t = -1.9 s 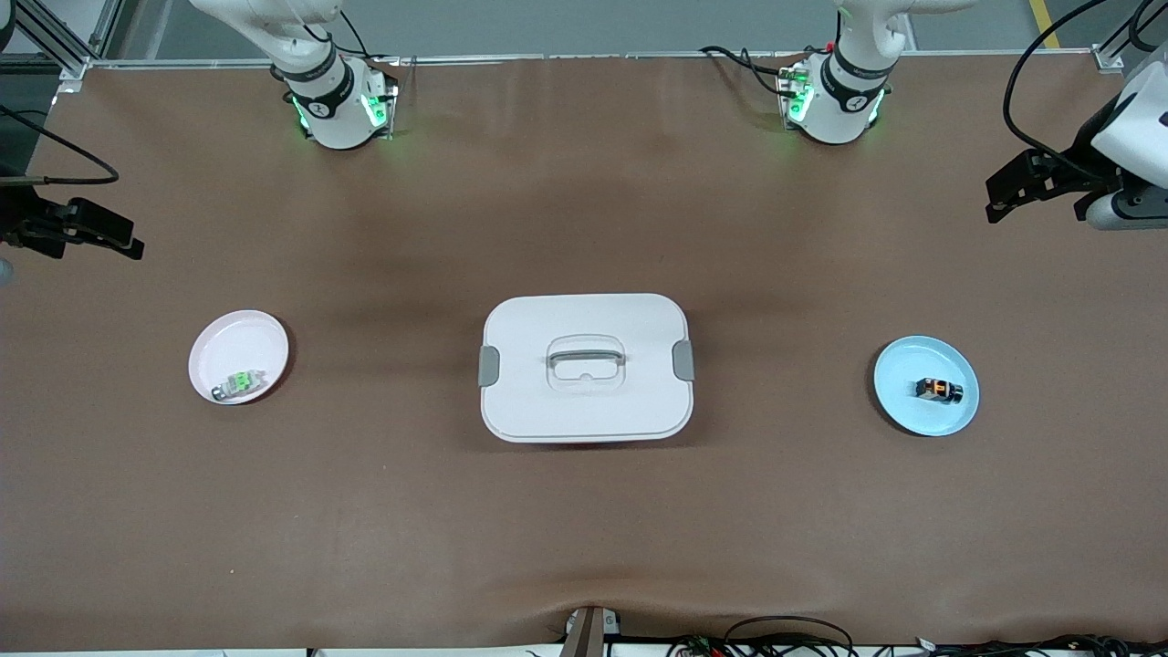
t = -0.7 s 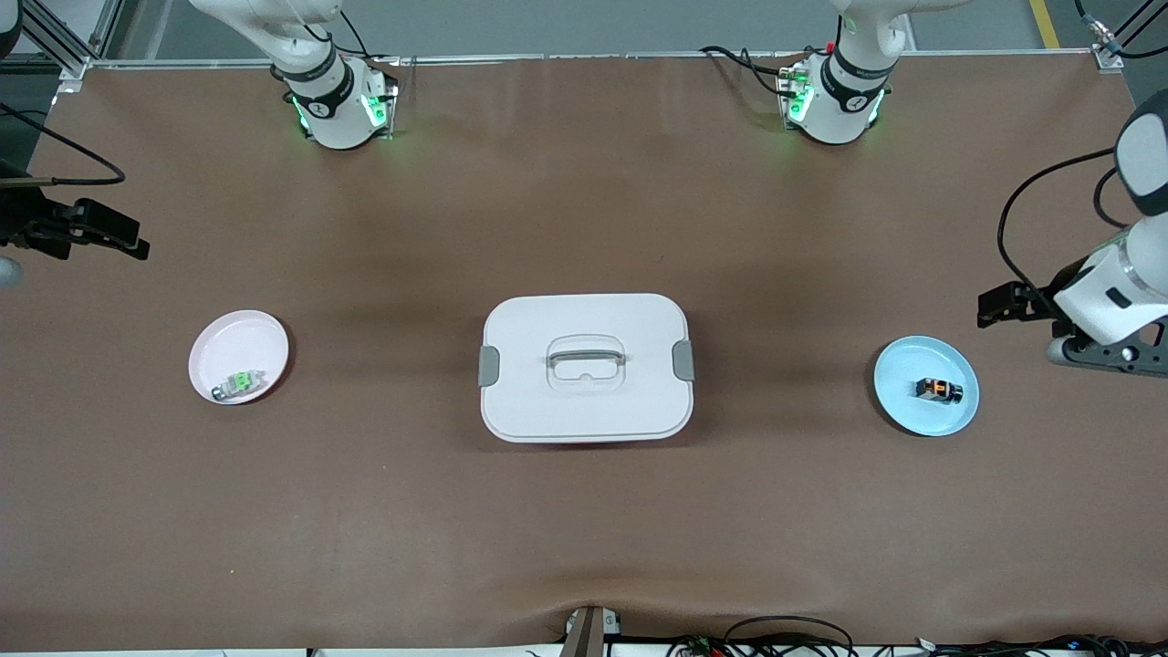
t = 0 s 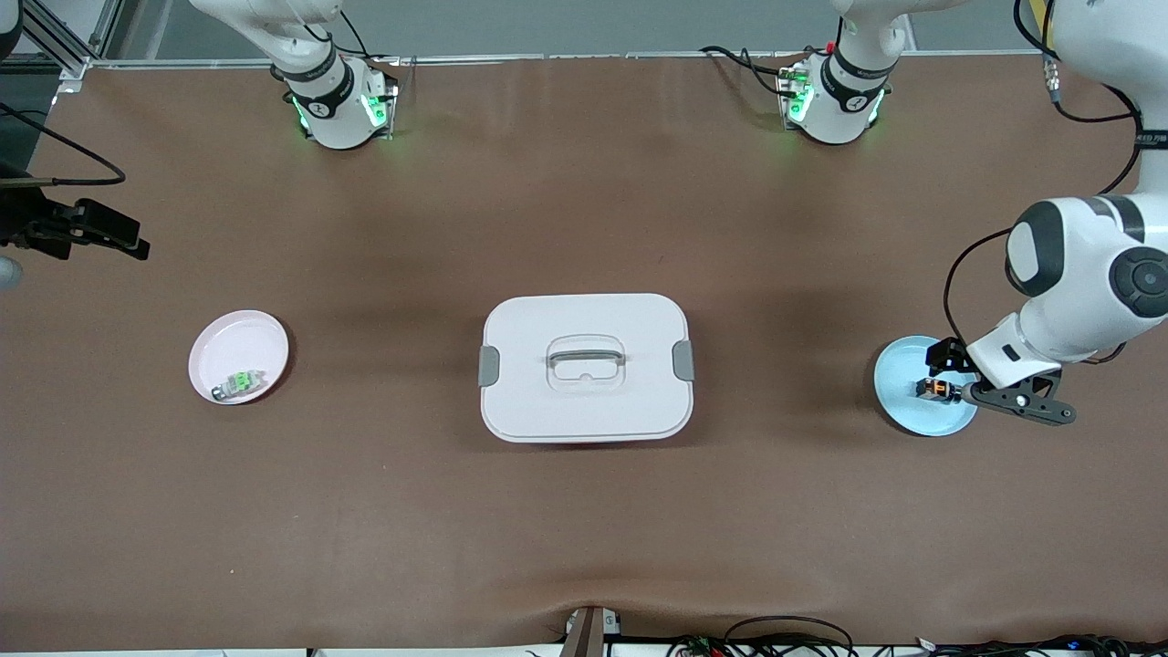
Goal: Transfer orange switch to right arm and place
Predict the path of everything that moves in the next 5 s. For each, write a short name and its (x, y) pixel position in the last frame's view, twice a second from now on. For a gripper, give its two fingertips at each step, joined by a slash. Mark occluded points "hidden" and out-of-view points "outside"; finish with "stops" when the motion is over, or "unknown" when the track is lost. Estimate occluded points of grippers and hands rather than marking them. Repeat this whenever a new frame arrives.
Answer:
orange and black switch: (940, 391) (940, 391) (940, 391) (940, 391) (940, 391) (940, 391) (941, 394) (943, 407) (937, 410) (910, 397) (875, 363)
robot's left gripper: (935, 372)/(992, 388) (925, 382)/(978, 398) (926, 384)/(977, 400) (925, 381)/(975, 396) (918, 382)/(968, 393) (917, 381)/(965, 392) (920, 386)/(956, 394) (932, 405)/(971, 413) (926, 404)/(966, 410) (899, 391)/(939, 394) (869, 358)/(909, 358)
robot's right gripper: (73, 252)/(145, 252) (73, 252)/(145, 252) (73, 252)/(145, 252) (72, 252)/(145, 252) (72, 252)/(145, 252) (72, 252)/(145, 252) (72, 252)/(145, 252) (72, 252)/(144, 252) (76, 253)/(148, 253) (89, 250)/(161, 249) (231, 221)/(297, 227)

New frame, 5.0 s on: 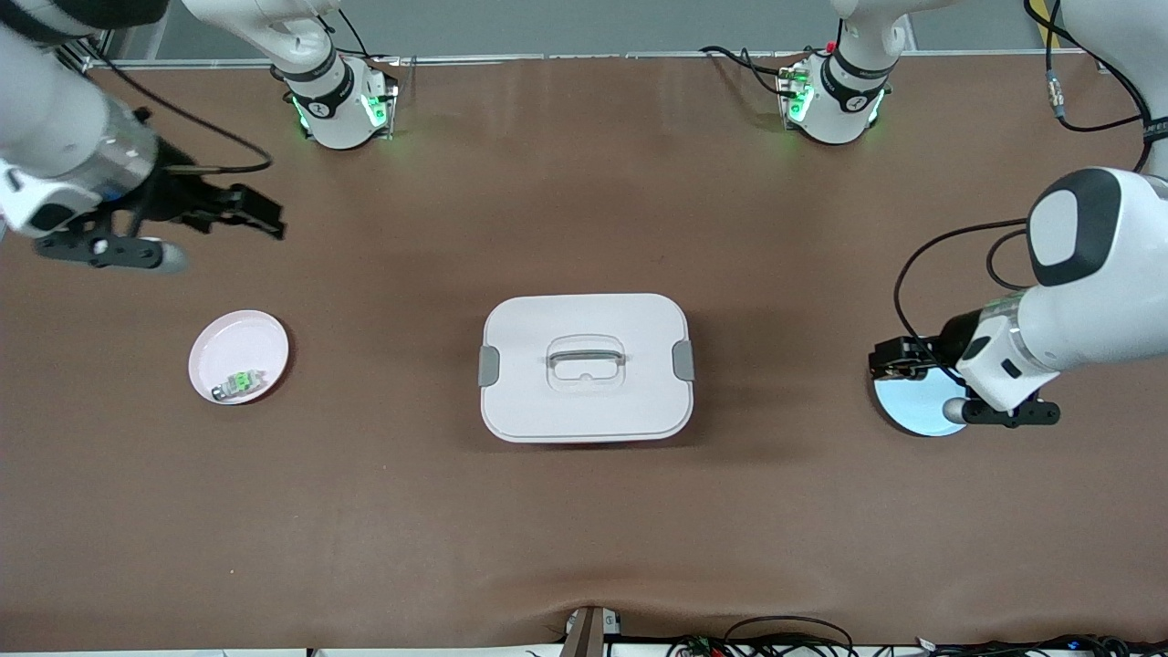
orange and black switch: (881, 367) (804, 321) (734, 290) (671, 270) (614, 251) (606, 246) (597, 241) (592, 239) (590, 238) (584, 238) (575, 240)
robot's left gripper: (873, 361)/(913, 362) (808, 325)/(850, 319) (716, 271)/(758, 257) (643, 243)/(680, 220) (605, 258)/(634, 225) (579, 251)/(607, 217) (575, 251)/(602, 216) stops
robot's right gripper: (216, 225)/(283, 231) (339, 216)/(394, 225) (471, 209)/(515, 220) (526, 209)/(562, 220) (561, 212)/(597, 224) (568, 217)/(602, 233) (569, 228)/(603, 245) (575, 224)/(610, 241) (580, 223)/(613, 239) (593, 232)/(611, 240) (593, 233)/(610, 240)

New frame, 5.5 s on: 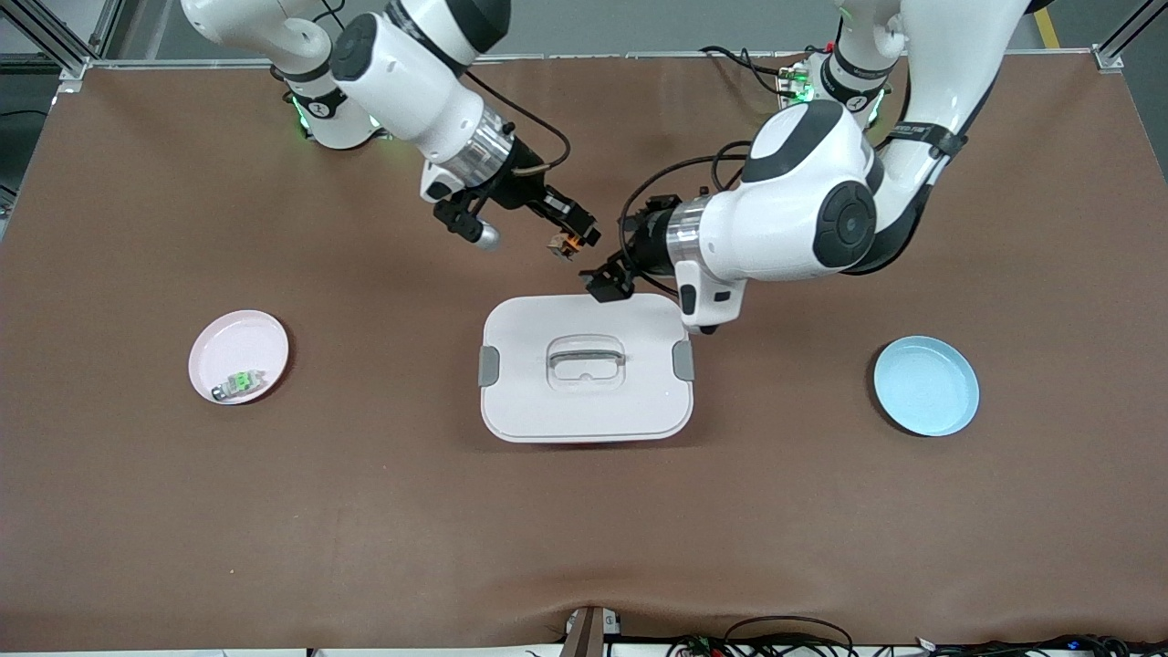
orange and black switch: (568, 241) (496, 237) (409, 251) (314, 287) (252, 314) (206, 333) (203, 331) (214, 332) (229, 334) (243, 335) (248, 340)
robot's left gripper: (585, 274)/(620, 225) (672, 322)/(708, 276) (811, 356)/(862, 324) (919, 364)/(986, 346) (964, 338)/(1040, 327) (1002, 283)/(1084, 278) (994, 223)/(1076, 222) (991, 208)/(1072, 208) (978, 214)/(1059, 215) stops
robot's right gripper: (579, 231)/(596, 240) (497, 210)/(521, 214) (406, 238)/(433, 232) (290, 279)/(316, 265) (226, 312)/(249, 293) (184, 347)/(203, 327) (183, 345)/(199, 324) (194, 346)/(207, 326) (227, 351)/(239, 332) (235, 347)/(246, 328) (235, 349)/(248, 326)

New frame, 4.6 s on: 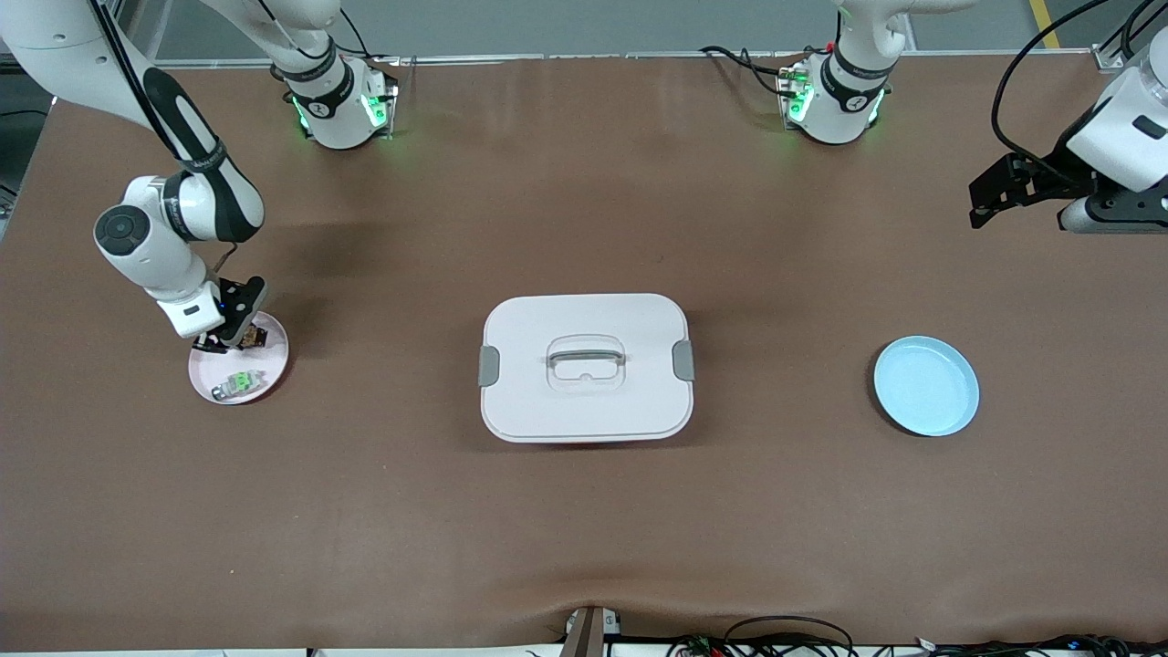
robot's right gripper: (236, 347)/(247, 328) (233, 351)/(249, 324) (219, 369)/(245, 330) (195, 371)/(244, 348) (185, 370)/(238, 364) (164, 381)/(220, 375) (128, 367)/(188, 363) (120, 373)/(179, 372) (124, 350)/(188, 354) (85, 308)/(156, 312) (72, 290)/(144, 295)

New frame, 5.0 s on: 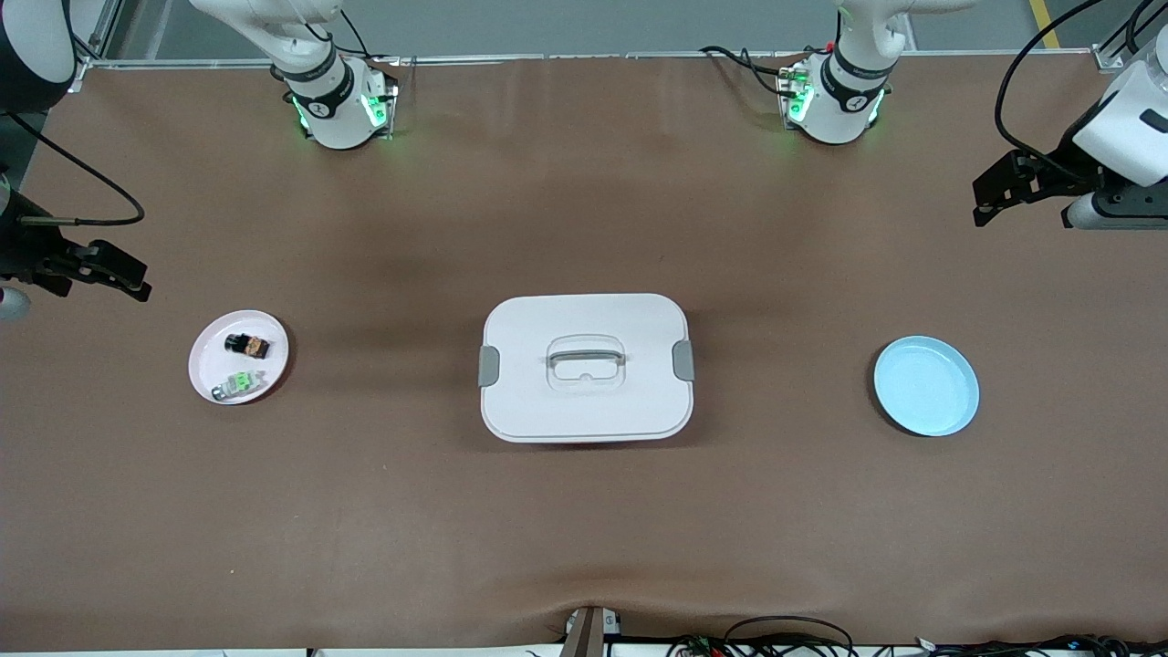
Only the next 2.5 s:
robot's left gripper: (980, 221)/(1060, 222) (979, 220)/(1060, 221) (980, 213)/(1061, 214) (985, 205)/(1066, 206) stops
robot's right gripper: (71, 290)/(144, 295) (69, 288)/(142, 293) (59, 282)/(133, 287) (51, 280)/(127, 284) (8, 267)/(91, 272) (0, 268)/(84, 270)

